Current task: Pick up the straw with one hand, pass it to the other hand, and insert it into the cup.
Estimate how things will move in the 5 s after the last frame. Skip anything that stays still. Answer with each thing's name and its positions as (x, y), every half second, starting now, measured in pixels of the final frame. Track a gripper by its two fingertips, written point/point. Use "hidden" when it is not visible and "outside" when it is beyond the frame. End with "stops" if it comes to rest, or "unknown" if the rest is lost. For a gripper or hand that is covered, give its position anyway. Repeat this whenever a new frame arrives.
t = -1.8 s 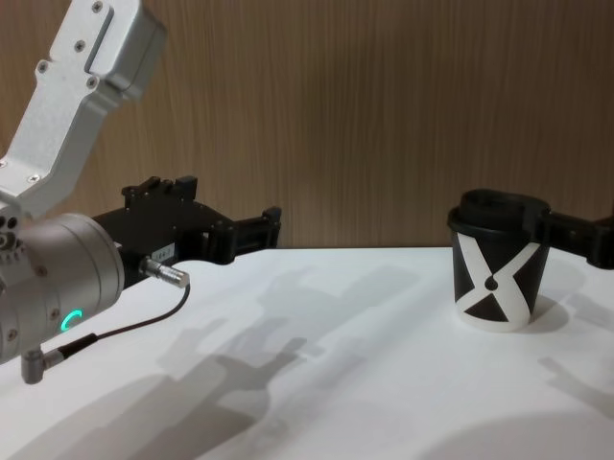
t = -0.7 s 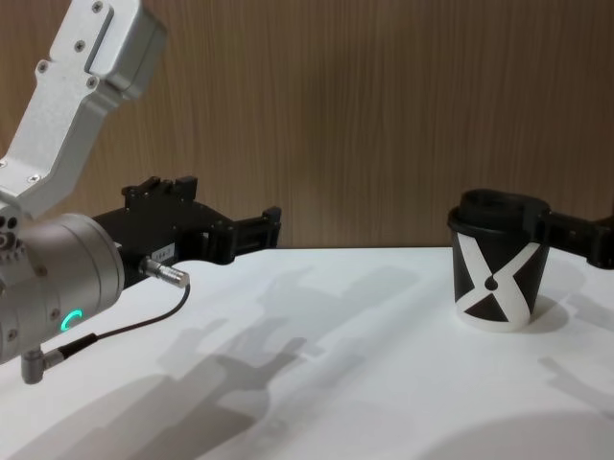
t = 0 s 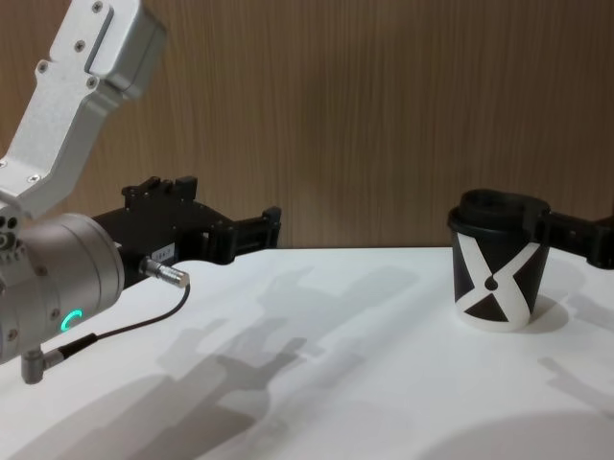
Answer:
right gripper: (531, 219)/(612, 264) (531, 219)/(612, 264) (534, 222)/(612, 266) (538, 225)/(612, 269) (578, 231)/(612, 275) outside outside outside outside outside outside

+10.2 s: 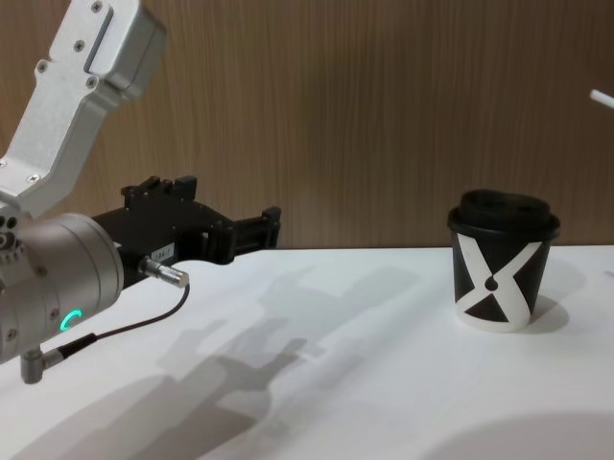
white straw: (612, 103) (612, 87) (605, 86) (588, 79) (581, 77) stops
left gripper: (189, 186)/(272, 225) (189, 186)/(272, 225) (190, 186)/(274, 225) (203, 181)/(288, 219) (249, 159)/(334, 190) (315, 117)/(404, 123) (392, 74)/(481, 55) (448, 55)/(533, 30) (476, 49)/(556, 22) (486, 49)/(565, 18) (495, 45)/(575, 11)

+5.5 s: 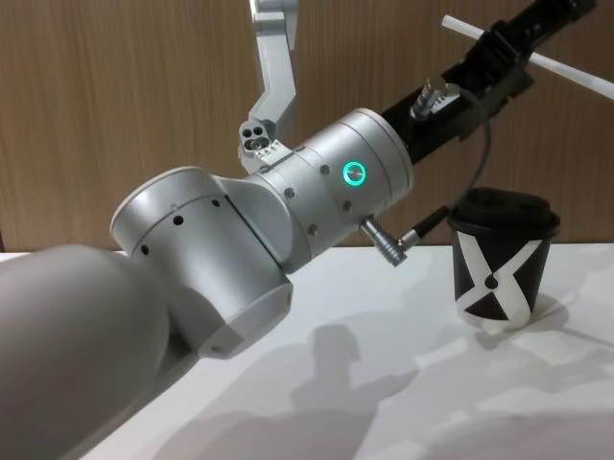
white straw: (579, 77) (576, 72) (573, 68) (571, 63) (569, 65) (568, 66) (561, 64) (554, 43) (557, 38) (549, 38) (548, 48)
left gripper: (504, 41)/(585, 3) (514, 41)/(574, 12) (525, 41)/(562, 22) (535, 41)/(551, 32) (532, 43)/(547, 34) (530, 44)/(544, 36) (519, 27)/(531, 20) (511, 0)/(523, 0) (536, 0)/(547, 0) (541, 0)/(552, 0) (545, 1)/(557, 1)

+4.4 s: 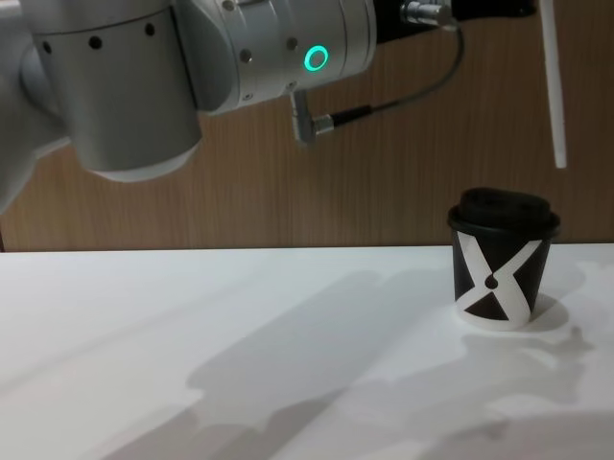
white straw: (550, 36) (548, 46) (551, 57) (550, 70) (549, 93) (541, 127) (539, 171) (547, 191) stops
left gripper: (540, 0)/(552, 0) (544, 0)/(555, 0) (552, 3)/(564, 7) (554, 14)/(566, 20) (555, 32)/(568, 37) (548, 62)/(562, 68) (540, 77)/(567, 90) (522, 82)/(579, 107) (484, 80)/(569, 117) (435, 82)/(523, 117) (394, 81)/(483, 115)

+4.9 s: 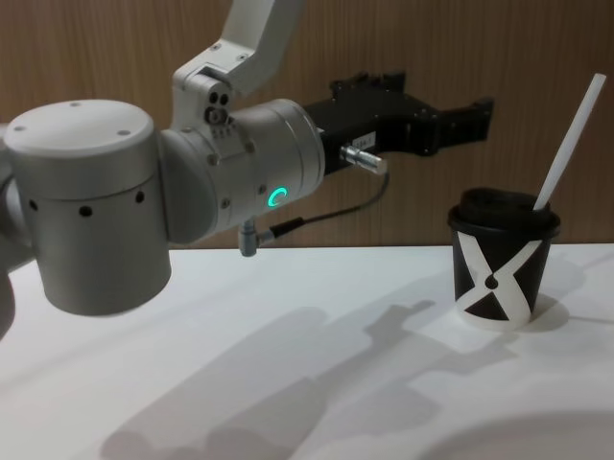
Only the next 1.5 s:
left gripper: (396, 83)/(485, 118) (385, 74)/(475, 106) (373, 64)/(464, 94) (372, 73)/(462, 103)
right gripper: outside outside (555, 14)/(612, 10) (550, 27)/(612, 23)

